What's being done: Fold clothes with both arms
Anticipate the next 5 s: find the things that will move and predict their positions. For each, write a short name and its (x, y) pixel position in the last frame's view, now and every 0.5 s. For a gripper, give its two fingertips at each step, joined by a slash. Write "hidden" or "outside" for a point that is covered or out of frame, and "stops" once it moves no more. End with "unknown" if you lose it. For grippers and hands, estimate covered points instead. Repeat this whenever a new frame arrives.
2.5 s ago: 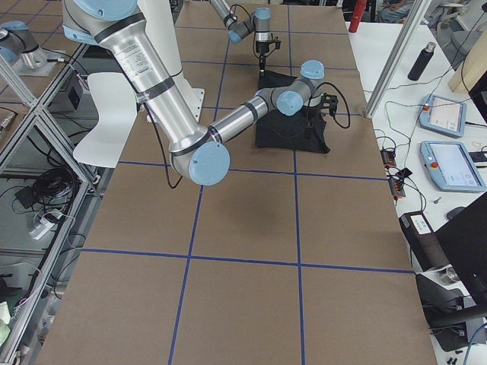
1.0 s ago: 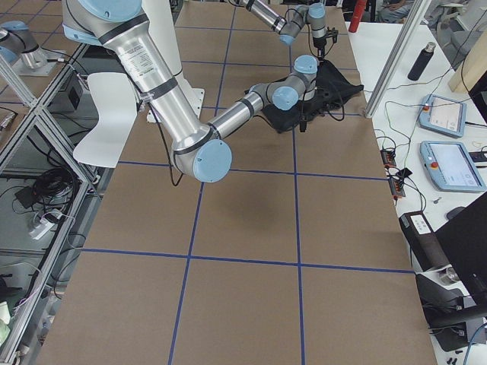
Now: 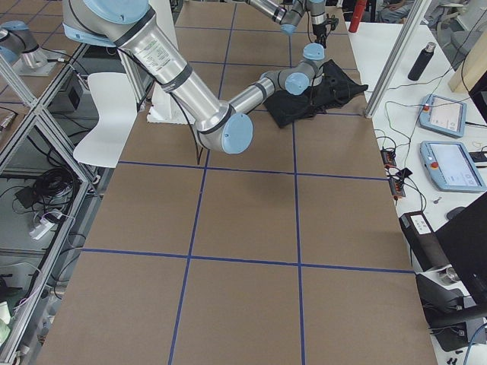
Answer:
black garment: (313, 92) (313, 92) (313, 92) (313, 92) (313, 92) (311, 92) (309, 93) (298, 99) (290, 105) stops
robot's right gripper: (311, 102)/(310, 116) (317, 99)/(316, 113) (313, 105)/(311, 115) (311, 108)/(310, 116) (311, 110)/(311, 116) (311, 112)/(311, 112) (304, 108)/(304, 108) (283, 109)/(283, 109) (272, 116)/(272, 117) (270, 117)/(270, 118) (272, 108)/(271, 118)

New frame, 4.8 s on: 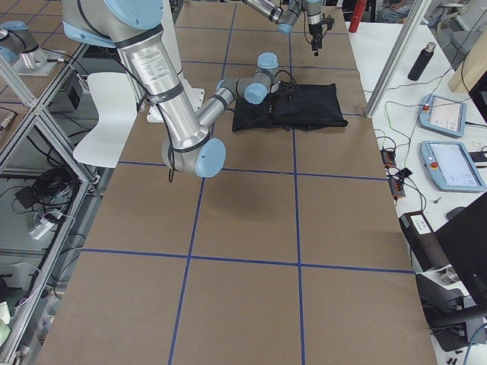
robot's right gripper: (273, 112)/(272, 120) (267, 105)/(266, 117) (262, 110)/(264, 118) (260, 117)/(264, 123) (264, 120)/(269, 126) (263, 130)/(268, 136) (260, 133)/(265, 140) (276, 114)/(281, 120) (298, 115)/(302, 121) (303, 120)/(309, 127) (305, 126)/(311, 133)

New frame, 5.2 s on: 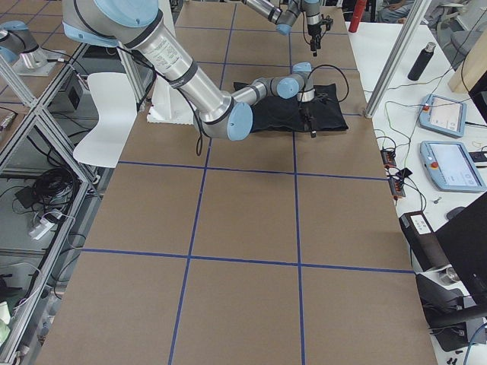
robot's left gripper: (318, 50)/(314, 57) (318, 50)/(315, 57) (314, 53)/(312, 59) (288, 63)/(287, 67) (258, 74)/(257, 76) (243, 81)/(243, 85) (239, 85)/(239, 88) stops
robot's right gripper: (306, 132)/(313, 138) (308, 139)/(316, 147) (305, 124)/(309, 135) (281, 121)/(282, 133) (256, 123)/(255, 136) (248, 127)/(247, 142) (248, 126)/(246, 141) (247, 126)/(246, 140) (246, 119)/(244, 134) (247, 114)/(241, 127) (247, 115)/(239, 127)

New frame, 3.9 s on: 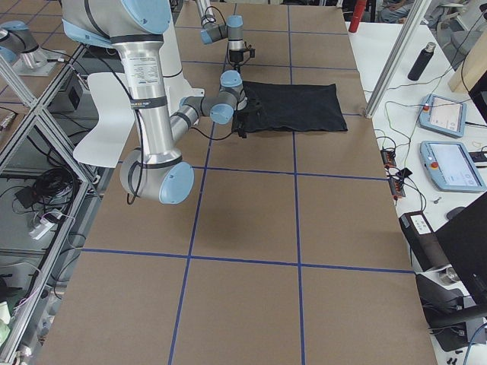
black garment: (288, 107) (288, 107) (288, 107) (288, 107) (288, 107) (289, 107) (285, 106) (278, 106) (272, 107) (266, 107) (264, 108)
robot's left gripper: (238, 86)/(238, 86) (238, 86)/(238, 86) (238, 86)/(238, 86) (238, 86)/(238, 86) (238, 86)/(238, 86) (238, 86)/(238, 86) (236, 86)/(236, 86) (225, 76)/(225, 76) (211, 68)/(211, 68) (223, 72)/(223, 73) (250, 75)/(250, 75)
robot's right gripper: (246, 123)/(245, 137) (247, 114)/(241, 128) (247, 115)/(239, 127) (249, 115)/(241, 126) (248, 114)/(242, 123) (246, 118)/(245, 118) (245, 114)/(244, 114) (227, 110)/(226, 110) (207, 101)/(207, 102) (224, 99)/(223, 100) (254, 99)/(254, 100)

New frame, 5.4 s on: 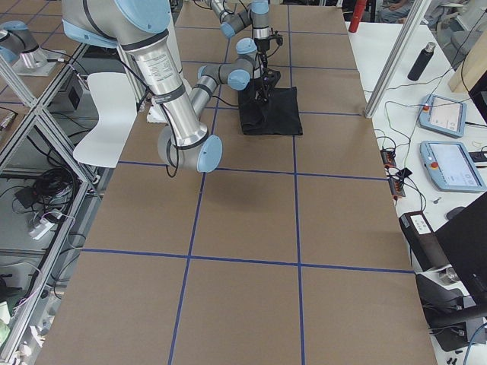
black garment: (268, 107) (271, 108) (273, 109) (276, 109) (278, 110) stops
robot's left gripper: (263, 76)/(263, 76) (272, 74)/(272, 74) (279, 80)/(279, 80) (285, 81)/(285, 81) (287, 82)/(288, 84) (293, 71)/(295, 79) (294, 68)/(294, 75) (293, 67)/(293, 74) (293, 66)/(293, 73) (291, 65)/(291, 71) (289, 61)/(289, 67)
robot's right gripper: (267, 102)/(267, 102) (277, 108)/(277, 108) (281, 109)/(281, 109) (288, 109)/(287, 110) (293, 111)/(292, 111) (303, 97)/(297, 107) (289, 90)/(283, 102) (284, 106)/(282, 109) (298, 117)/(298, 117) (316, 117)/(316, 117) (317, 115)/(317, 116)

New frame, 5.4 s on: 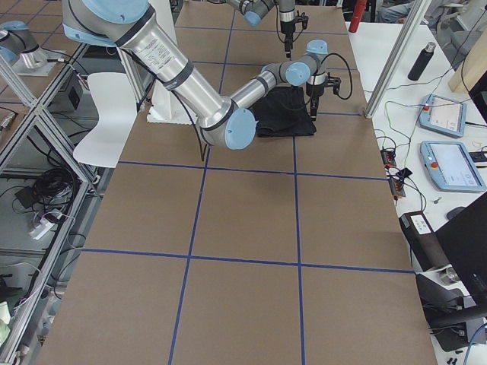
robot's left gripper: (290, 50)/(288, 58) (292, 26)/(287, 35) (286, 2)/(281, 10) outside/(274, 1) outside outside outside outside stops
robot's right gripper: (314, 114)/(313, 121) (300, 137)/(302, 151) (285, 175)/(291, 193) (260, 217)/(265, 241) (237, 235)/(237, 262) stops

